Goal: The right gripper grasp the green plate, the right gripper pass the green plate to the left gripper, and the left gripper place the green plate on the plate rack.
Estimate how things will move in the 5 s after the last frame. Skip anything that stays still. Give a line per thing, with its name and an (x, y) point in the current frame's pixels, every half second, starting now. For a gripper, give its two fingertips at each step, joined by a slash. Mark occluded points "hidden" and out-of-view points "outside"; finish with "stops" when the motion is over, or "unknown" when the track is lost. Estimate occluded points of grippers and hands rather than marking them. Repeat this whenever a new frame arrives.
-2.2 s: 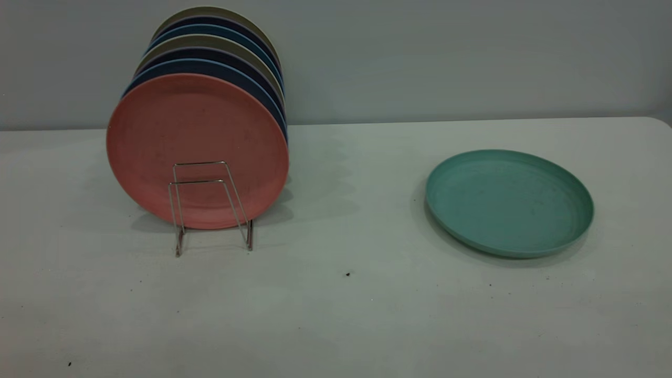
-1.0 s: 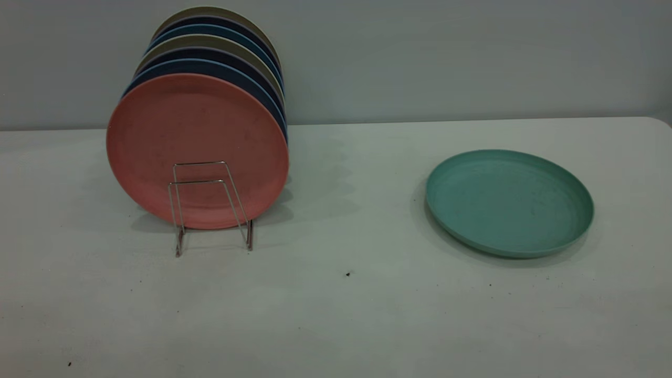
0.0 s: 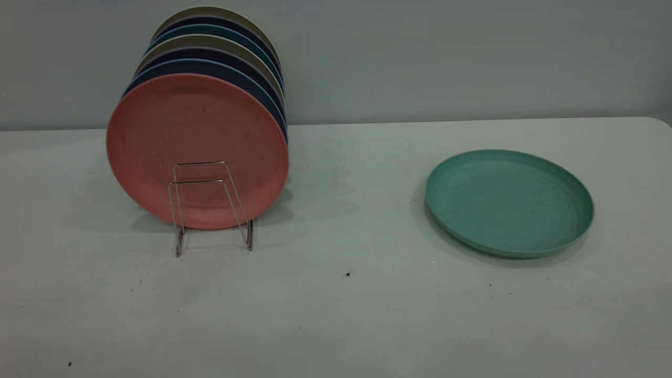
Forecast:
green plate: (509, 203) (509, 203) (509, 203) (509, 203) (509, 203) (509, 203) (509, 203) (509, 203) (508, 203) (506, 194) (503, 181)
robot's right gripper: outside outside outside (658, 133)/outside (604, 204)/(647, 214) (592, 197)/(625, 211) (583, 195)/(611, 209) (571, 211)/(598, 224) (566, 213)/(582, 224) (573, 224)/(574, 224) (574, 181)/(574, 181)

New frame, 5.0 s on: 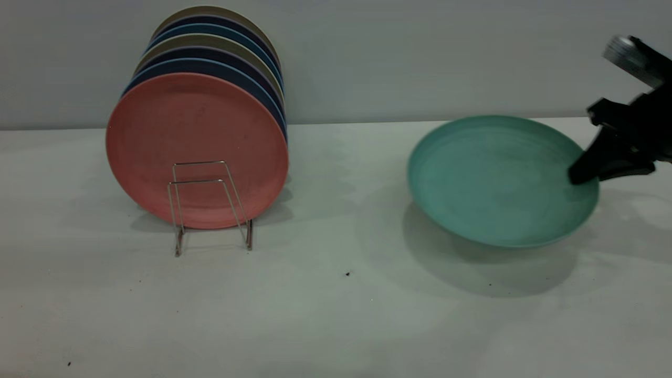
green plate: (503, 181) (422, 192) (355, 196) (277, 175) (219, 173) (173, 189) (100, 154) (99, 81) (134, 70) (142, 77) (149, 101)
robot's left gripper: outside (91, 139)/(128, 116) (152, 168)/(186, 147) (164, 154)/(196, 131) (179, 142)/(189, 134) (142, 148)/(149, 148) (81, 107)/(83, 114) (112, 23)/(110, 34) outside/(154, 10) (155, 6)/(155, 17) (165, 41)/(165, 51)
robot's right gripper: (574, 181)/(574, 181) (490, 176)/(491, 176) (434, 183)/(435, 183) (378, 173)/(379, 174) (328, 143)/(331, 145) (425, 163)/(448, 176) (521, 133)/(542, 149) (527, 135)/(548, 151) stops

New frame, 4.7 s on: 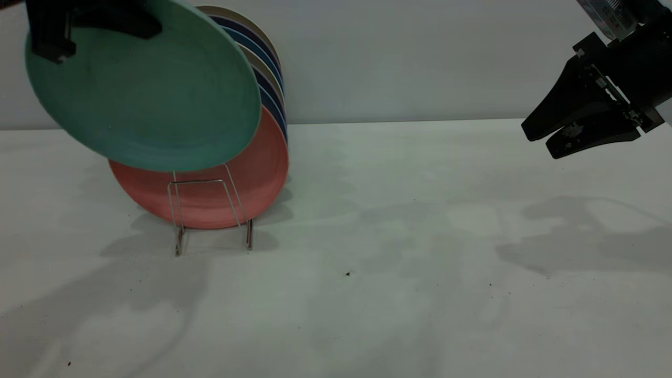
green plate: (144, 81) (153, 113) (164, 139) (177, 159) (192, 169) stops
robot's left gripper: (159, 20)/(159, 30) (167, 52)/(167, 61) (179, 86)/(179, 95) (184, 102)/(184, 112) (183, 96)/(184, 114) (185, 79)/(186, 99) (172, 60)/(175, 91) outside outside outside outside
robot's right gripper: (527, 135)/(549, 151) (527, 135)/(549, 152) (527, 136)/(549, 152) (527, 136)/(549, 152) (528, 136)/(549, 152) (528, 135)/(550, 151) (528, 136)/(550, 151) (539, 112)/(558, 129) (518, 56)/(536, 72) (655, 43)/outside outside

